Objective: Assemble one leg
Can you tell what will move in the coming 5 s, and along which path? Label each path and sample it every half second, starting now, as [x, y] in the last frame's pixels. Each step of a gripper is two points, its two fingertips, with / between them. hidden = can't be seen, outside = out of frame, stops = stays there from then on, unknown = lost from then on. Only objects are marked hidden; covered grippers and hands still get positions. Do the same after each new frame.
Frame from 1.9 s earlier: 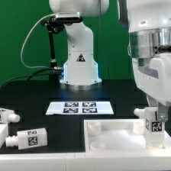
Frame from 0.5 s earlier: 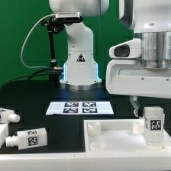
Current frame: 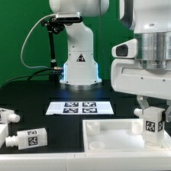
gripper: [150, 117]/[163, 120] [157, 119]/[162, 123] [154, 118]/[167, 126] [146, 117]/outside [136, 121]/[169, 123] [146, 121]/[161, 123] [149, 121]/[158, 125] [157, 121]/[160, 125] [149, 120]/outside [143, 122]/outside [151, 123]/[162, 125]

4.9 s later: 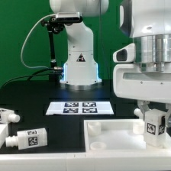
gripper: [151, 123]/[164, 125] [156, 123]/[160, 127] [151, 123]/[160, 127] [142, 123]/[169, 128] [144, 124]/outside [148, 124]/[163, 126] [154, 124]/[159, 129] [150, 124]/[160, 129] [144, 122]/outside [140, 123]/[169, 124] [147, 123]/[162, 124]

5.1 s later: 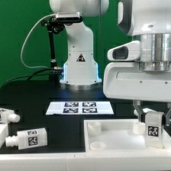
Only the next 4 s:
gripper: [147, 123]/[162, 124] [150, 122]/[158, 126] [151, 121]/[157, 127] [145, 121]/outside [141, 123]/outside [149, 124]/[164, 125] [150, 122]/[159, 127] [155, 122]/[156, 127] [155, 122]/[155, 128]

